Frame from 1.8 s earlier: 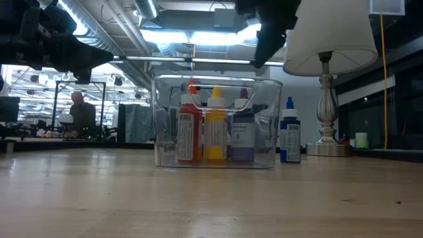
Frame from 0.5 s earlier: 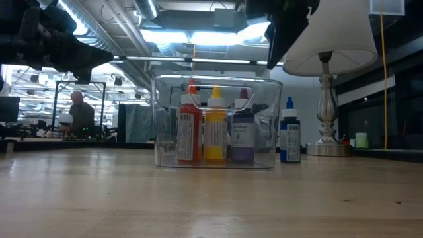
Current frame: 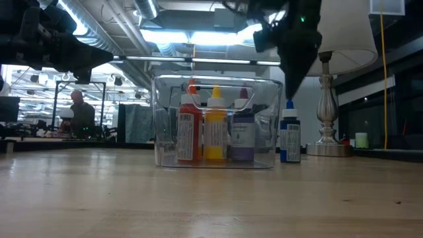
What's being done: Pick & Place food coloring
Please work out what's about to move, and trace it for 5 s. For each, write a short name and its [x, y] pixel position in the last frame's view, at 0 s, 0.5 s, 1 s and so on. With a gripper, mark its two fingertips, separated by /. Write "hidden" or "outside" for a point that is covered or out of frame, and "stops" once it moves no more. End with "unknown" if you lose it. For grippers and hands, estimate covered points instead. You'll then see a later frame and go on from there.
blue food coloring bottle: [290, 132] [290, 132] [290, 132] [291, 125] [294, 91] [281, 49] [243, 25] [232, 45] [235, 64] [242, 84] [245, 108]
robot's right gripper: [287, 97]/[286, 98] [286, 114]/[288, 115] [290, 134]/[292, 131] [286, 132]/[288, 130] [302, 116]/[301, 117] [285, 44]/[283, 51] [240, 16]/[237, 24] [231, 43]/[229, 51] [234, 65]/[236, 70] [237, 81]/[242, 85] [242, 112]/[247, 113]

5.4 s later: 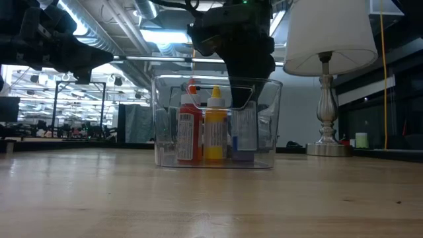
blue food coloring bottle: [244, 114] [249, 123] [244, 123] stops
robot's right gripper: [239, 115]/[246, 116] [249, 111]/[257, 112] [244, 67]/[253, 72] outside/[294, 13] outside outside outside outside outside outside outside

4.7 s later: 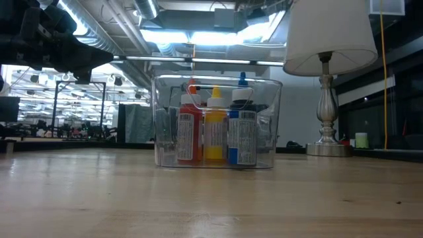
pink food coloring bottle: hidden hidden hidden hidden [379, 22] [259, 9] [228, 22] [218, 44] [218, 76] [221, 97] [219, 110]
robot's right gripper: outside outside outside outside [391, 9]/[385, 28] outside/[260, 4] [228, 30]/[240, 40] [207, 51]/[222, 59] [212, 80]/[226, 84] [215, 103]/[229, 105] [211, 114]/[225, 115]

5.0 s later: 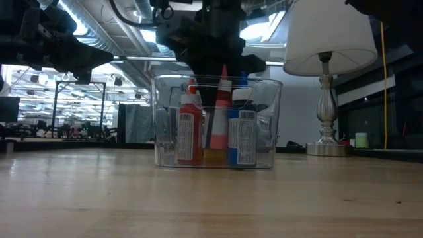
pink food coloring bottle: [219, 110] [217, 117] [215, 123] stops
robot's right gripper: [211, 114]/[225, 115] [206, 115]/[225, 117] [204, 53]/[222, 64] outside outside outside [350, 16]/[350, 16] [343, 55]/[342, 55] [341, 60]/[341, 60] [339, 69]/[336, 70] [339, 69]/[336, 70]

